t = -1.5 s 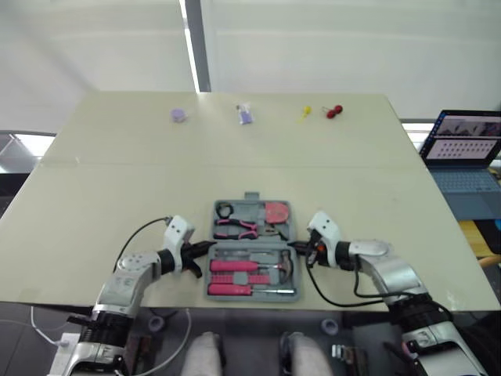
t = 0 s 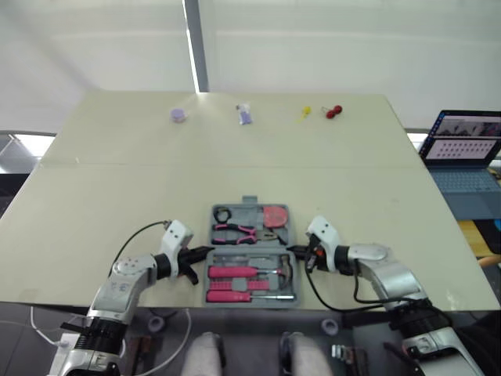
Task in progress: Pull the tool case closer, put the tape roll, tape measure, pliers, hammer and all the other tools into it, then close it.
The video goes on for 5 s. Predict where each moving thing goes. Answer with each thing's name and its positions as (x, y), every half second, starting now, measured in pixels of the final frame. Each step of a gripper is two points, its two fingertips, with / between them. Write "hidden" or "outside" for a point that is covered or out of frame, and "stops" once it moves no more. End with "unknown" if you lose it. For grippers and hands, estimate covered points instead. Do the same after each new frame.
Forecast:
grey tool case: (250, 255) (250, 255) (250, 255) (249, 256) (247, 256) (245, 251) (247, 255) (247, 255) (244, 253) (242, 249) (240, 248)
left gripper: (215, 248)/(210, 251) (207, 250)/(204, 252) (214, 296)/(211, 293) (217, 306)/(213, 303) (216, 308)/(212, 305) stops
right gripper: (286, 248)/(290, 252) (293, 248)/(295, 251) (289, 221)/(291, 223) (276, 214)/(280, 217) (267, 214)/(272, 218) (268, 205)/(273, 208) (273, 203)/(276, 204) (280, 209)/(283, 211) (264, 218)/(269, 220) (259, 218)/(266, 219) (261, 213)/(268, 208)

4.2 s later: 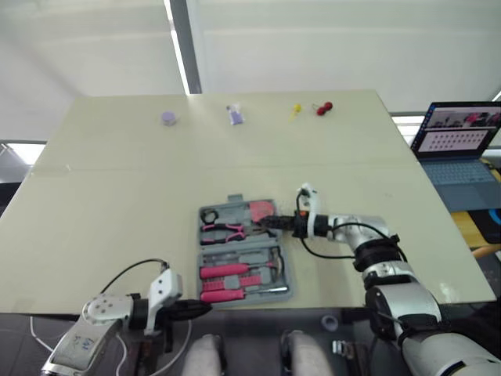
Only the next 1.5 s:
left gripper: (212, 307)/(209, 305) (212, 306)/(209, 304) (212, 306)/(209, 303) (204, 299)/(201, 298)
right gripper: (258, 222)/(264, 224) (260, 216)/(267, 215) (261, 211)/(268, 204) (264, 220)/(268, 208)

